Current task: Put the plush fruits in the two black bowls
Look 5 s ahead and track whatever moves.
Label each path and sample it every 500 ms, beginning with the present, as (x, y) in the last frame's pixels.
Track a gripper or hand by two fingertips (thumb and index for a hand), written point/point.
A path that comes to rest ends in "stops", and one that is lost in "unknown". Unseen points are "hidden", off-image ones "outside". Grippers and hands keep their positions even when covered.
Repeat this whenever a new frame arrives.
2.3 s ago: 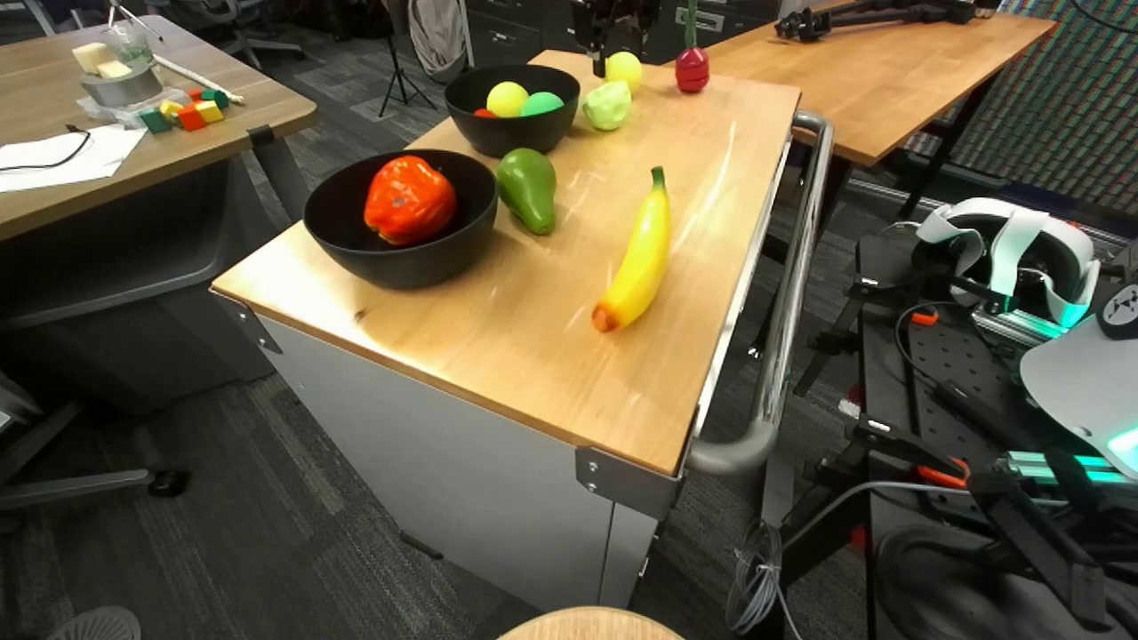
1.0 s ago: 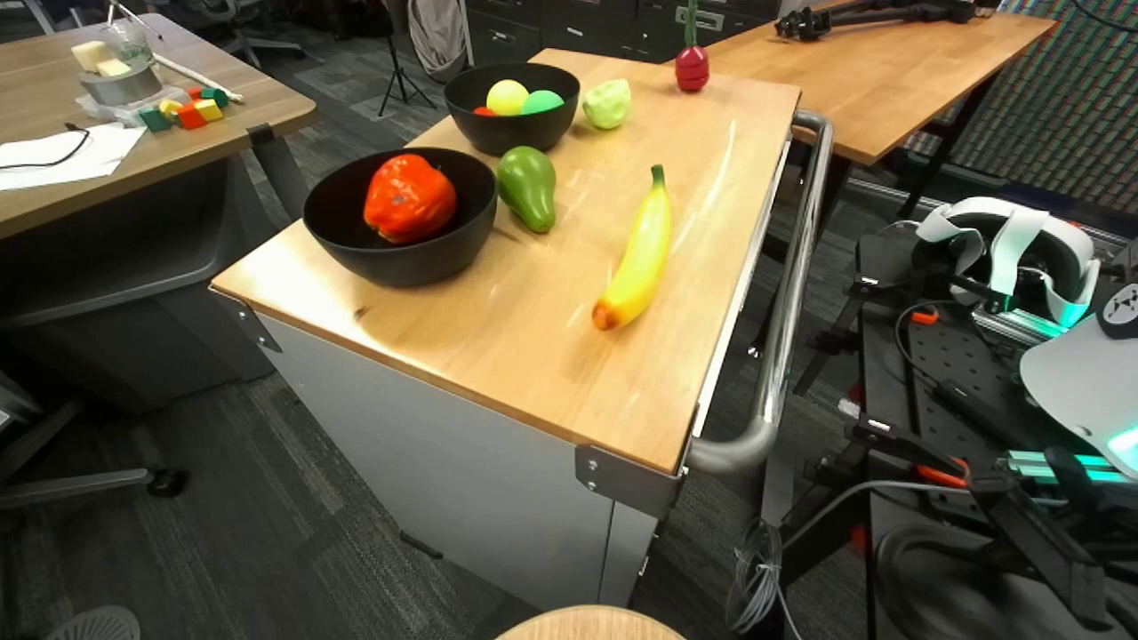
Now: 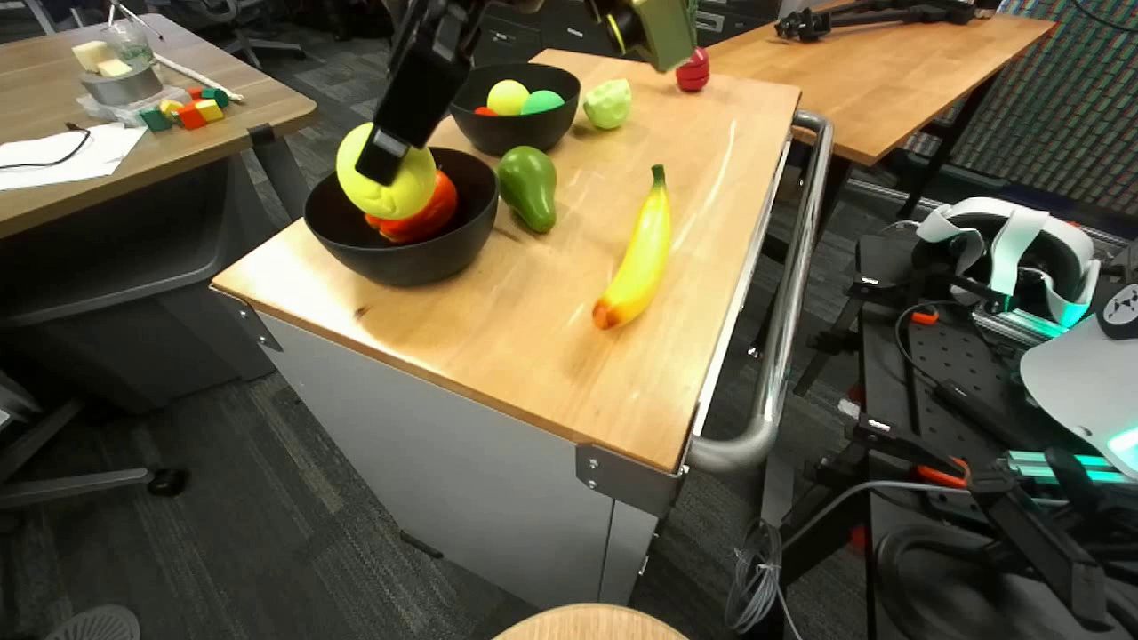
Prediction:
yellow plush lemon: (386, 171) (398, 192) (410, 213) (422, 233) (426, 232) (437, 228) (437, 228) (437, 228) (437, 228) (437, 230) (421, 241)
green toy avocado: (526, 187) (526, 187) (526, 187) (526, 187) (526, 187) (526, 187) (526, 187) (518, 186) (523, 176) (528, 167) (521, 156)
red toy bell pepper: (409, 201) (406, 199) (403, 197) (400, 196) (400, 196) (400, 196) (400, 196) (400, 196) (400, 196) (387, 200) (368, 215)
gripper: (381, 147)/(374, 178) (401, 165)/(399, 195) (435, 121)/(433, 170) (499, 36)/(488, 78) (565, 50)/(535, 77) (583, 103)/(545, 131) (577, 138)/(540, 168) (555, 149)/(518, 180) (543, 164)/(508, 195) (531, 169)/(504, 193) (532, 166)/(509, 193)

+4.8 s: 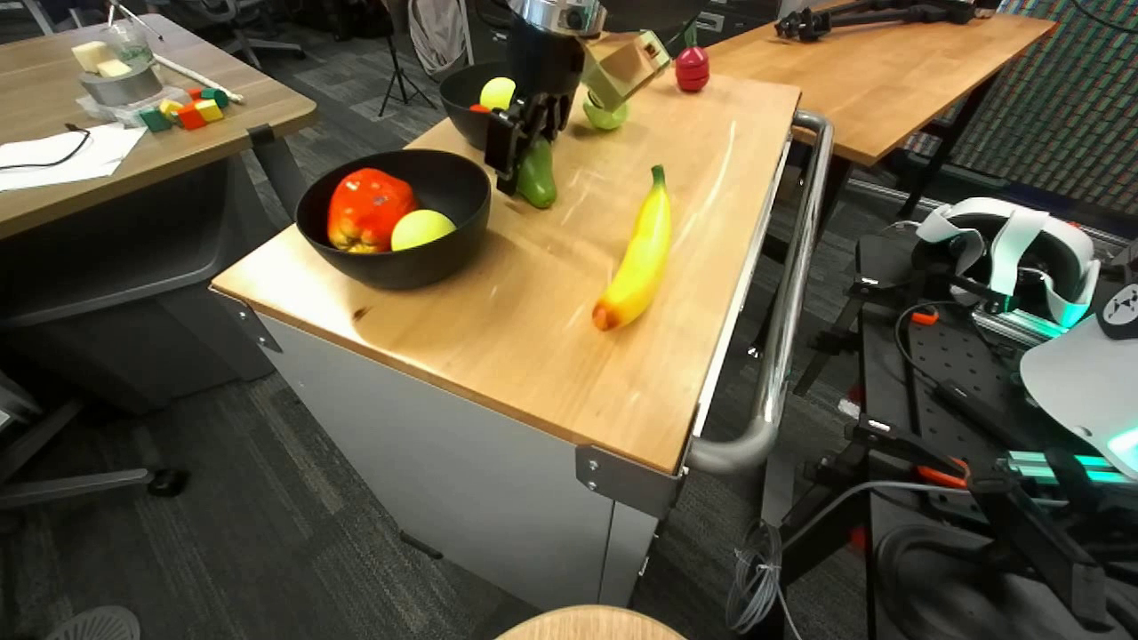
yellow plush lemon: (423, 240) (416, 243) (415, 245) (413, 247) (397, 251) stops
green toy avocado: (528, 167) (510, 140) (466, 129) (423, 124) (415, 192) (414, 210) stops
black bowl: (393, 219) (385, 224) (382, 225) (380, 226) (373, 226) stops
red toy bell pepper: (372, 213) (363, 217) (362, 218) (359, 219) (332, 219) stops
gripper: (533, 170)/(506, 195) (505, 142)/(488, 175) (444, 121)/(431, 162) (419, 126)/(407, 166) (433, 145)/(418, 191) (441, 92)/(419, 136) outside outside outside outside outside

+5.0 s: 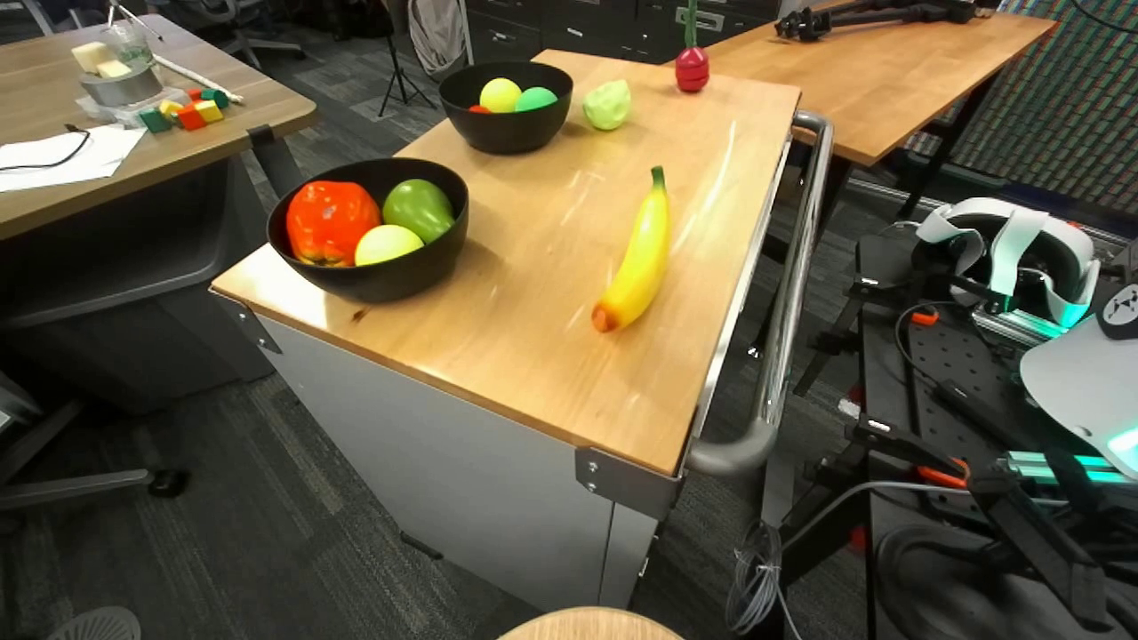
red toy radish with green leaves: (692, 60) (692, 60) (692, 60) (690, 58) (665, 21) hidden (516, 4) (455, 17) (359, 82) (348, 109) (316, 60)
gripper: outside outside/(655, 5) (694, 10)/(679, 17) (686, 13)/(684, 14) outside outside outside outside outside (339, 48)/(340, 52) outside

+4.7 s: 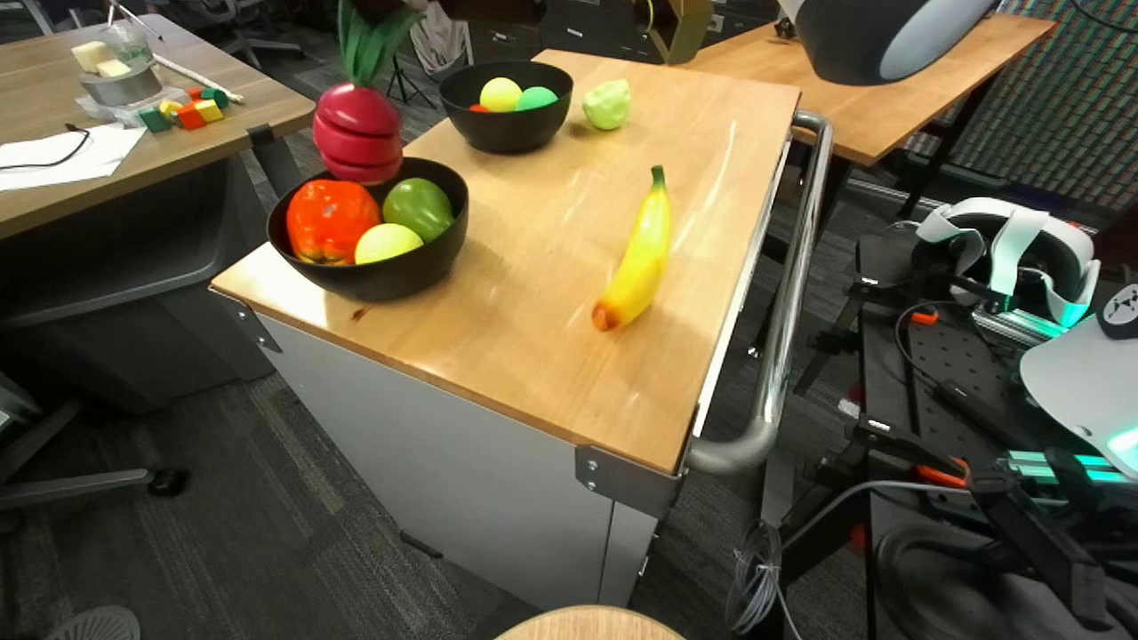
red toy radish with green leaves: (363, 105) (302, 43) (373, 50) (407, 104) (408, 137) (391, 149) stops
gripper: (354, 8)/(355, 11) outside outside (395, 35)/(395, 38) (406, 79)/(410, 94) (447, 33)/(471, 100) outside outside/(603, 10) (615, 23)/(609, 67) (671, 128)/(640, 163) (693, 170)/(656, 204)

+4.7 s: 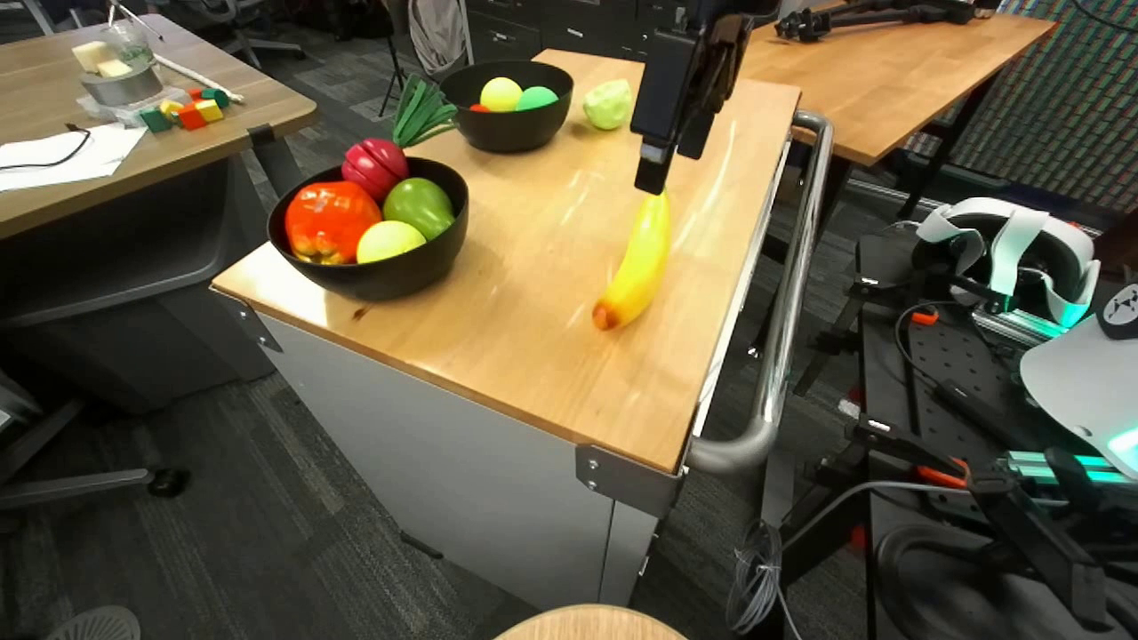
yellow toy banana: (640, 260) (639, 257) (638, 255) (636, 252) (622, 252) (603, 260) (593, 264) (597, 258) (600, 248) (598, 227) hidden
gripper: (685, 158)/(650, 192) (701, 187)/(658, 222) (699, 200)/(654, 235) (681, 230)/(634, 264) (659, 234)/(616, 261) (652, 219)/(595, 242) (645, 217)/(589, 239) (634, 223)/(599, 254) (616, 266)/(604, 298) (595, 271)/(593, 277) (556, 132)/(555, 133)

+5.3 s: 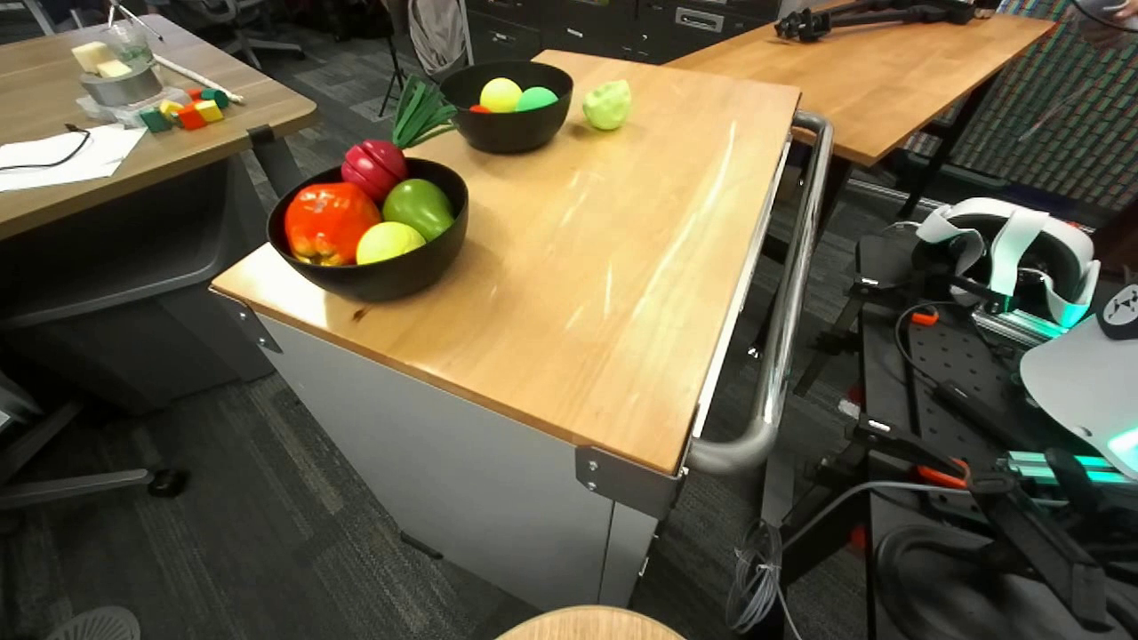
yellow toy banana: hidden hidden (617, 163) (656, 206) (658, 206) (658, 206) (658, 206) (657, 206) (651, 210) (596, 149) (514, 39)
black bowl: (507, 107) (499, 107) (493, 107) (494, 108) (494, 108) (494, 108) (494, 108) (494, 108) (494, 108) (494, 108) (482, 105)
green plush lime: (537, 107) (529, 86) (522, 71) (516, 98) (517, 100) (517, 100) (517, 100) (517, 100) (517, 100) (517, 99) (503, 94)
human hand: (1106, 16)/(1083, 27) (1086, 60)/(1062, 70) (1073, 90)/(1048, 100) (1106, 36)/(1081, 50) outside outside outside outside outside outside outside
gripper: outside outside (475, 15)/(474, 16) (473, 23)/(471, 25) (491, 18)/(474, 33) (581, 81)/(551, 116) (614, 105)/(584, 139) (640, 177)/(599, 203) (633, 210)/(610, 222) (574, 144)/(552, 151) (502, 39)/(475, 38)

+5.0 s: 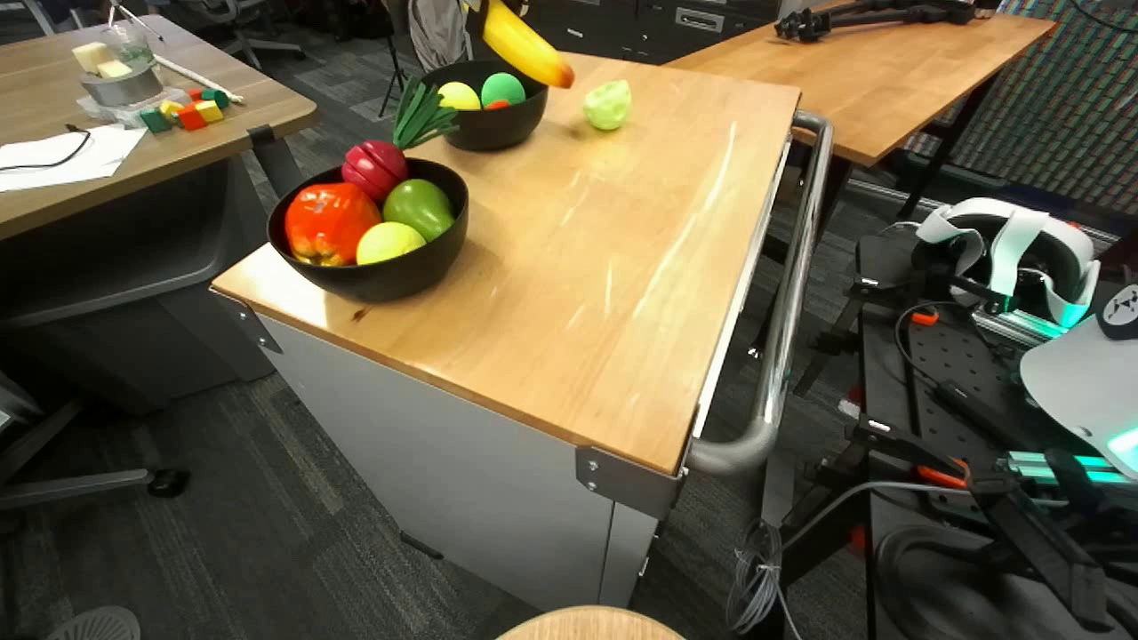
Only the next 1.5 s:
yellow toy banana: (514, 39) (503, 54) (492, 68) (484, 80)
gripper: (502, 39)/(475, 38) (463, 55)/(436, 55) (467, 85)/(441, 86) (488, 89)/(450, 96)

